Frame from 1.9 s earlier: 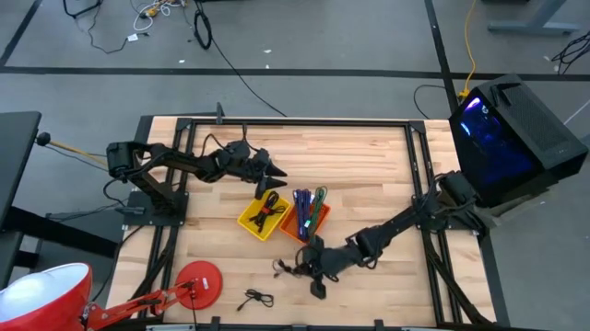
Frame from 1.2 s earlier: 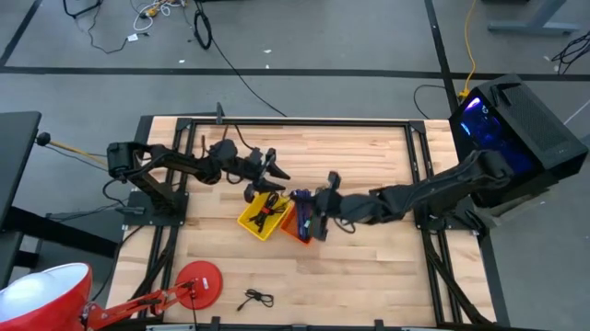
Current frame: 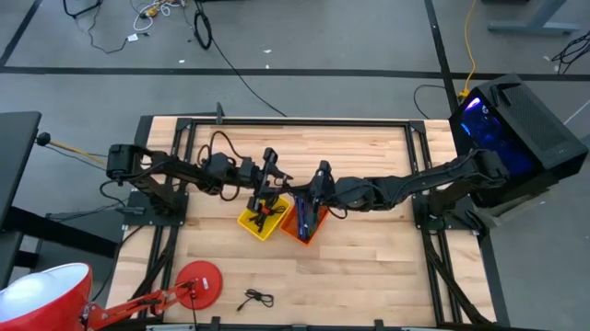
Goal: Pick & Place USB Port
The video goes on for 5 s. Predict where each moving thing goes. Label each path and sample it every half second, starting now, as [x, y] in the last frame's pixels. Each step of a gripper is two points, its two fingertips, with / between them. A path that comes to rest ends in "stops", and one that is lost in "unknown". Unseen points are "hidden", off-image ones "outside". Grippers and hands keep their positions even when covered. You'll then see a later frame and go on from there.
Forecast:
thin black USB cable: [279, 185] [281, 181] [278, 175] [276, 189] [273, 204] [271, 215] [271, 217] [271, 217] [271, 217] [273, 217] [281, 220]
robot's left gripper: [293, 177]/[290, 188] [296, 179]/[295, 181] [289, 177]/[288, 179] [270, 205]/[270, 207] [268, 212]/[268, 214] [270, 208]/[270, 216] [260, 193]/[261, 200] [238, 187]/[240, 191] [239, 198]/[241, 202] [247, 206]/[248, 209] [255, 215]/[255, 219]
robot's right gripper: [290, 191]/[290, 191] [290, 192]/[290, 190] [305, 192]/[306, 187] [313, 181]/[315, 177] stops

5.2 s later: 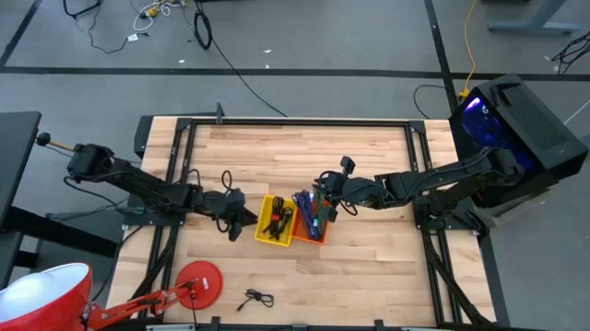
yellow bin: [276, 220] [277, 221] [277, 222] [284, 224] stops
orange bin: [311, 219] [311, 219] [313, 219] [319, 220] stops
black cable with red strap: [275, 218] [276, 219] [277, 220] [281, 225] stops
robot's left gripper: [258, 218]/[258, 222] [257, 221]/[258, 225] [259, 221]/[260, 225] [266, 225]/[266, 229] [269, 228]/[269, 232] [247, 256]/[246, 260] [245, 268]/[245, 272] [253, 288]/[252, 293] [253, 290]/[251, 299] [252, 281]/[252, 291] [256, 286]/[255, 296]

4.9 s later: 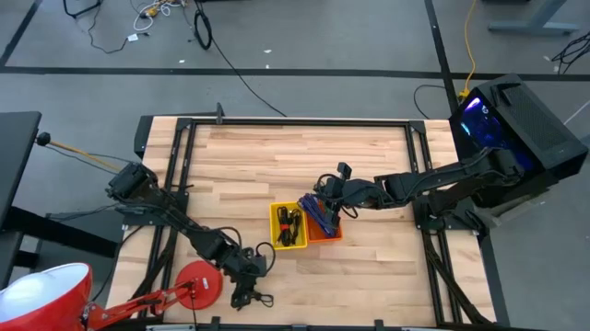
thin black USB cable: [257, 299] [259, 298] [261, 291] [263, 263] [260, 217] [279, 203] [284, 209] [288, 214] [292, 217] stops
robot's left gripper: [255, 285]/[254, 295] [254, 291]/[253, 300] [255, 291]/[255, 292] [254, 266]/[255, 267] [252, 219]/[252, 220] [274, 203]/[274, 204] [276, 208]/[276, 209] [287, 218]/[287, 219] [288, 216]/[288, 217] [289, 214]/[289, 219] [291, 205]/[291, 211]

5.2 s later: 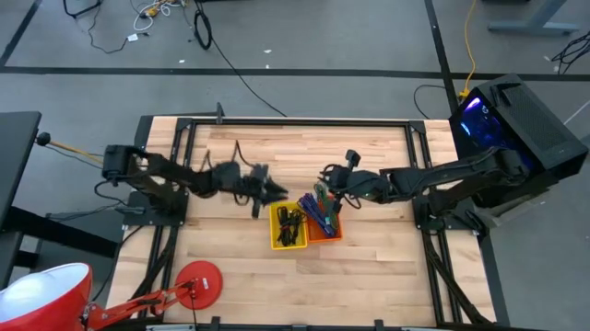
robot's left gripper: [289, 197]/[289, 202] [266, 167]/[265, 173] [244, 159]/[243, 165] [244, 158]/[244, 163] [236, 162]/[236, 169] [196, 176]/[193, 184] [177, 187]/[172, 195] [195, 197]/[191, 205] [225, 214]/[222, 220] [225, 212]/[221, 219] [228, 206]/[225, 213]
robot's right gripper: [317, 178]/[319, 174] [344, 171]/[345, 167] [358, 176]/[359, 172] [357, 178]/[359, 175] [357, 178]/[359, 175] [368, 169]/[369, 166] [399, 153]/[399, 150] [404, 149]/[404, 147] [402, 145]/[402, 143] [375, 178]/[376, 174] [371, 203]/[370, 199]

